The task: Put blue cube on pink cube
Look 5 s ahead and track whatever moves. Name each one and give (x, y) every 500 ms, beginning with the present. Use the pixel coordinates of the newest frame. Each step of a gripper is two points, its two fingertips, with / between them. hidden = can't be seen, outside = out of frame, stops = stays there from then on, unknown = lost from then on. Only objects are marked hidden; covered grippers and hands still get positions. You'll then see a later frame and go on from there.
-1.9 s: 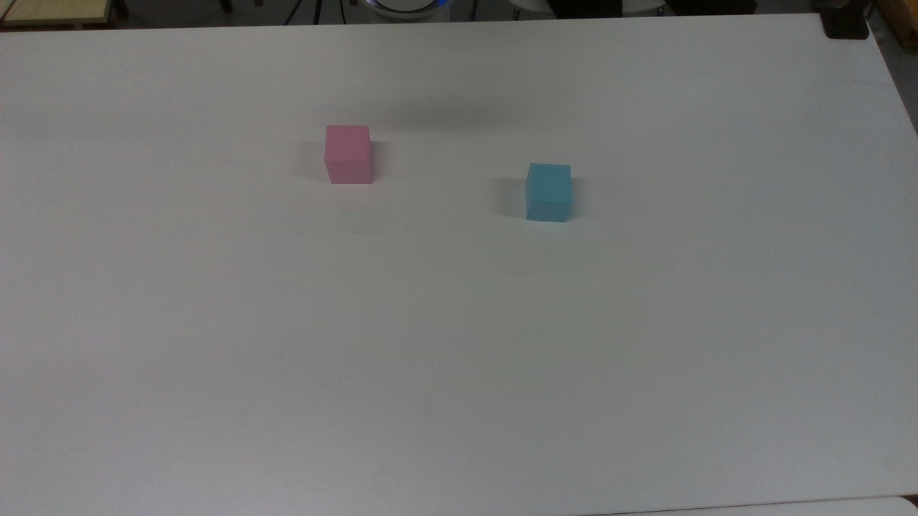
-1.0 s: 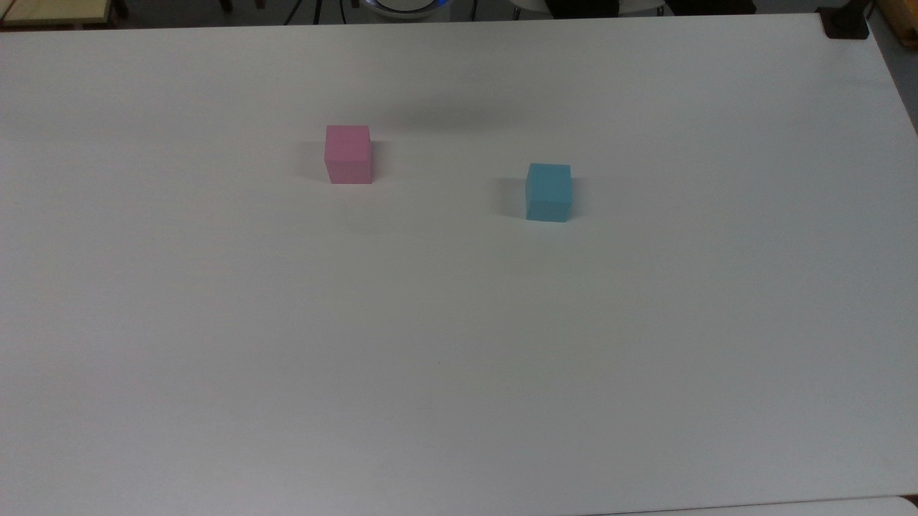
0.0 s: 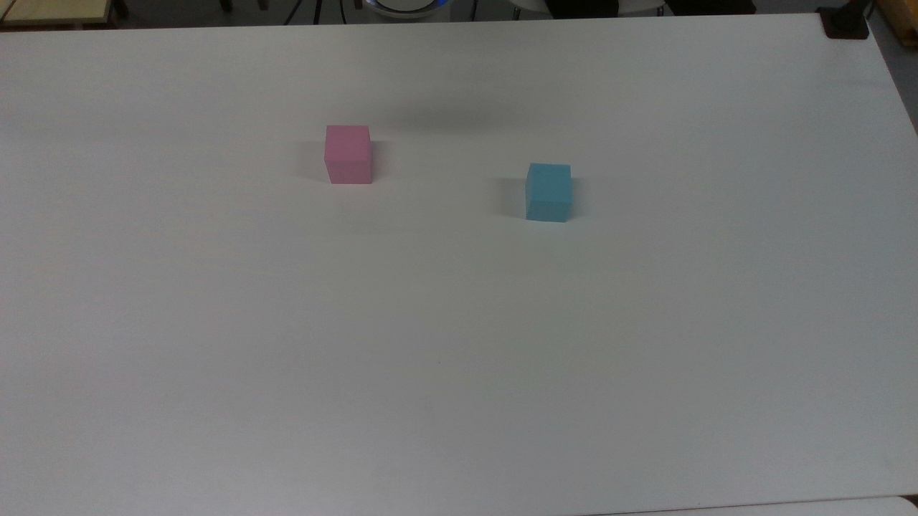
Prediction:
black robot gripper: (264, 9)/(360, 7) (272, 9)/(367, 8) (271, 7)/(366, 6) (271, 7)/(366, 6) (271, 7)/(366, 6) (287, 9)/(380, 5) (360, 27)/(449, 21) (446, 90)/(527, 86) (486, 140)/(560, 138) (498, 164)/(567, 164) (512, 176)/(576, 178)

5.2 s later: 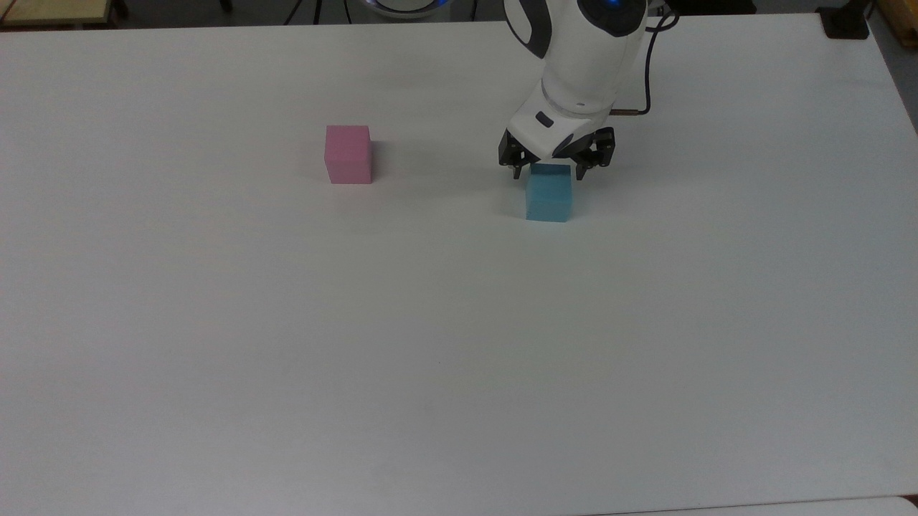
blue cube: (548, 192) (546, 190) (534, 172) (466, 106) (392, 82) (324, 80) (328, 94) (340, 111) (347, 119) (348, 128) (347, 129)
black robot gripper: (516, 178)/(579, 179) (526, 180)/(569, 178) (514, 159)/(557, 157) (443, 91)/(492, 92) (368, 66)/(418, 70) (299, 63)/(350, 70) (304, 78)/(352, 84) (317, 96)/(362, 101) (324, 105)/(368, 109) (324, 114)/(369, 117) (308, 111)/(377, 112)

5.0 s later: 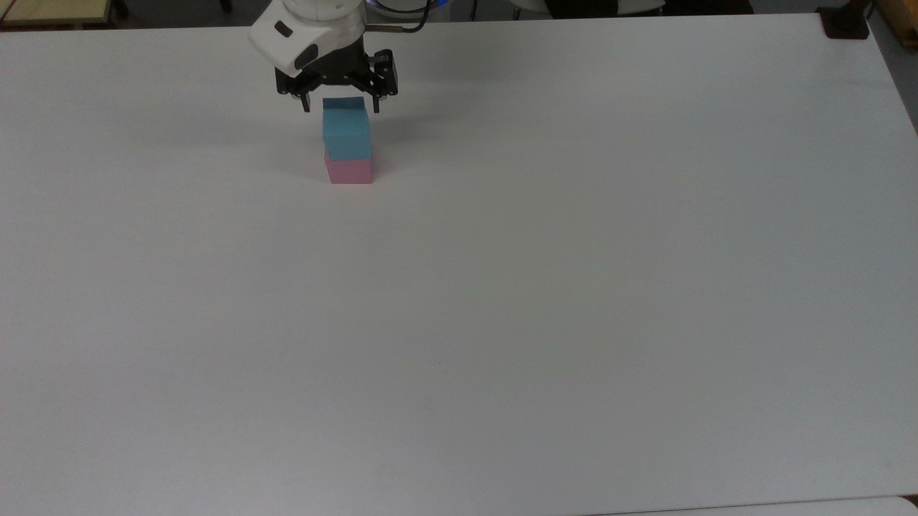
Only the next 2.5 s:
black robot gripper: (307, 110)/(377, 112) (262, 33)/(343, 39) outside outside (228, 11)/(315, 14) (228, 11)/(308, 14)

